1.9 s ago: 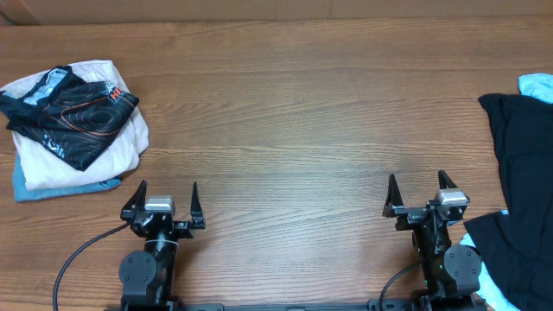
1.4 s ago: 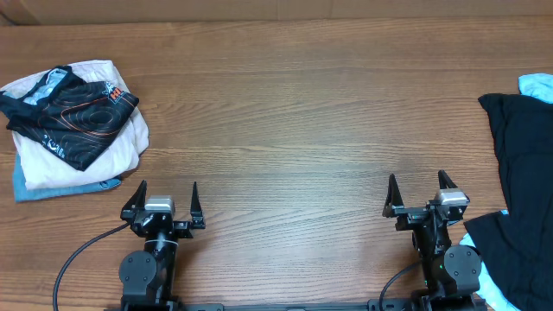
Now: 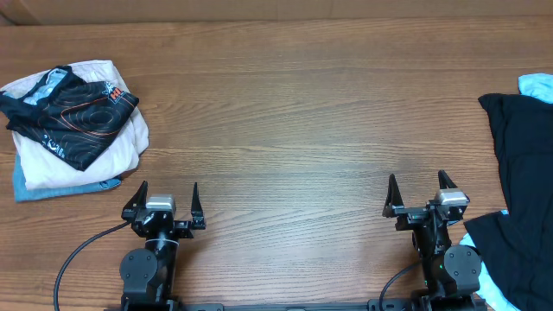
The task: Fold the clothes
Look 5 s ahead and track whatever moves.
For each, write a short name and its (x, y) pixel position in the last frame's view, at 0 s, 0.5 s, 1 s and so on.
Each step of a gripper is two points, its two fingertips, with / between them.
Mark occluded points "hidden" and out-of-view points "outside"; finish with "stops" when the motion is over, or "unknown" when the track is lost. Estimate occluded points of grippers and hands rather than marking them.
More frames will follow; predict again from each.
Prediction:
robot's left gripper: (147, 183)/(194, 184) (147, 183)/(194, 183) (147, 183)/(194, 183) (144, 181)/(192, 181) (135, 171)/(186, 170) (146, 164)/(196, 166) (150, 163)/(199, 167) (151, 161)/(200, 164) stops
robot's right gripper: (392, 176)/(439, 173) (392, 176)/(439, 173) (391, 175)/(438, 171) (397, 175)/(443, 173) (413, 163)/(461, 171) (411, 151)/(458, 163) (474, 184)/(498, 225) (499, 210)/(511, 251) (507, 206)/(515, 244) (508, 200)/(514, 237) (499, 215)/(503, 234)

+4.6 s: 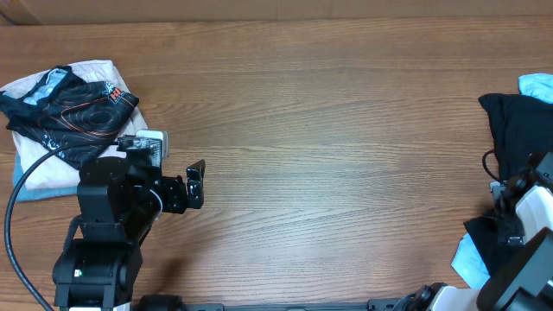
black t-shirt: (527, 201) (527, 201) (526, 195) (525, 188) (511, 178) stops
robot's right gripper: (505, 202)/(511, 239) (500, 219)/(502, 231) (502, 225)/(502, 226) (505, 183)/(507, 187) (456, 129)/(465, 135) (414, 139)/(441, 152) (444, 156)/(470, 176) (464, 174)/(484, 193) (473, 185)/(473, 185) (473, 138)/(496, 156) (465, 165)/(484, 177)

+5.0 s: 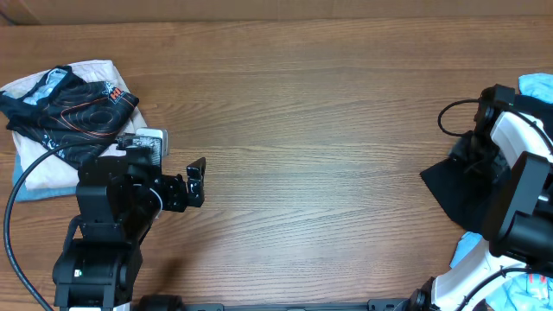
black t-shirt: (508, 175) (497, 163) (444, 147) (378, 133) (374, 134) (372, 136) (372, 136) (372, 136) (331, 128) (296, 121) (296, 121)
robot's left gripper: (152, 156)/(201, 160) (152, 155)/(201, 159) (152, 154)/(201, 158) (152, 154)/(201, 158) (181, 147)/(223, 152) (230, 145)/(265, 149) (251, 141)/(280, 144) (266, 136)/(267, 136) (196, 76)/(200, 75) (180, 144)/(218, 130) (256, 199)/(292, 183)
robot's right gripper: (465, 165)/(484, 177) (459, 147)/(459, 147) (322, 104)/(323, 104) (272, 73)/(289, 72) (366, 84)/(412, 92) (404, 104)/(451, 117) (405, 107)/(452, 121) stops

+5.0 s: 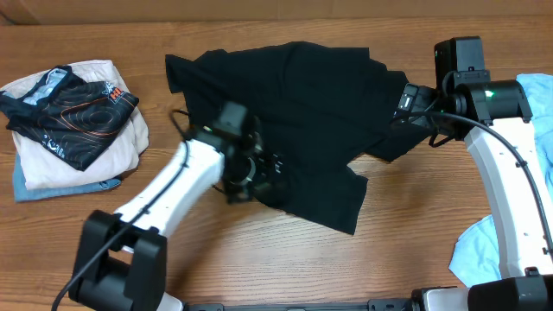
black t-shirt: (296, 121) (296, 121) (296, 121) (296, 121) (295, 121) (290, 121) (281, 121) (274, 122) stops
robot's left gripper: (256, 199)/(292, 183) (286, 223)/(320, 204) (285, 216)/(307, 199) (285, 209)/(300, 197) (290, 206)/(295, 202) (254, 194)/(254, 194) (196, 184)/(196, 184) (179, 186)/(179, 186) stops
robot's right gripper: (405, 111)/(452, 124) (405, 113)/(452, 126) (405, 113)/(452, 126) (405, 113)/(452, 126) (405, 113)/(452, 126) (410, 112)/(457, 127) (404, 121)/(446, 137) (398, 149)/(433, 168) (400, 167)/(404, 169) (410, 158)/(414, 161) (403, 158)/(430, 170)

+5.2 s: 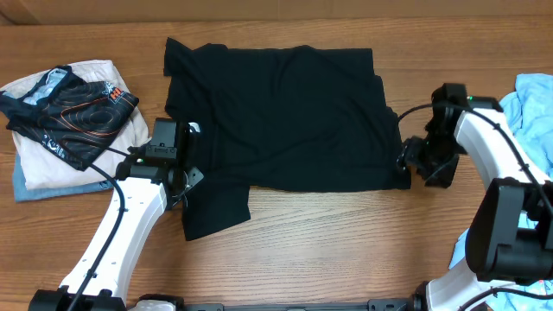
robot's left gripper: (178, 186)/(179, 186) (178, 187)/(179, 186) (177, 185)/(177, 185) (173, 171)/(173, 171) (168, 171)/(168, 171) (167, 169)/(169, 167) (169, 156)/(171, 154) (167, 171)/(171, 169) (166, 171)/(171, 168) (166, 170)/(171, 167) (166, 176)/(171, 173)
robot's right gripper: (399, 173)/(426, 185) (402, 174)/(408, 177) (413, 162)/(413, 162) (421, 154)/(421, 154) (423, 141)/(424, 141) (414, 153)/(414, 153) (395, 145)/(418, 155) (395, 163)/(416, 171) (394, 169)/(409, 174) (400, 176)/(404, 177) (403, 186)/(403, 186)

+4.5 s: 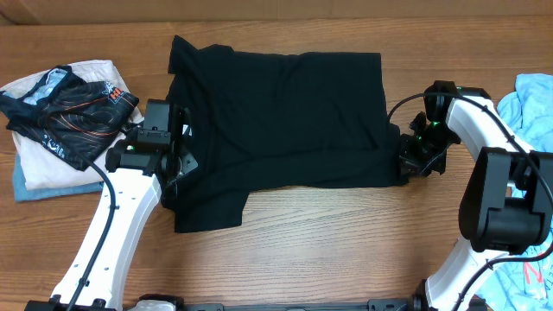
black t-shirt: (274, 127) (274, 127) (274, 127) (274, 127) (274, 127) (274, 127) (274, 127) (275, 122) (273, 115) (269, 114) (265, 122)
robot's left gripper: (166, 170)/(171, 167) (166, 176)/(171, 173) (161, 186)/(173, 179) (161, 207)/(189, 191) (174, 217)/(195, 207) (178, 202)/(196, 192) (186, 198)/(186, 198) (176, 164)/(176, 164) (167, 151)/(167, 151) (169, 156)/(169, 156) (178, 186)/(178, 186)
robot's right gripper: (400, 176)/(404, 177) (403, 186)/(403, 186) (404, 186)/(404, 186) (403, 184)/(404, 184) (403, 184)/(404, 184) (403, 183)/(404, 183) (403, 183)/(404, 183) (403, 182)/(404, 182) (410, 166)/(410, 167) (414, 162)/(414, 162) (415, 163)/(416, 163)

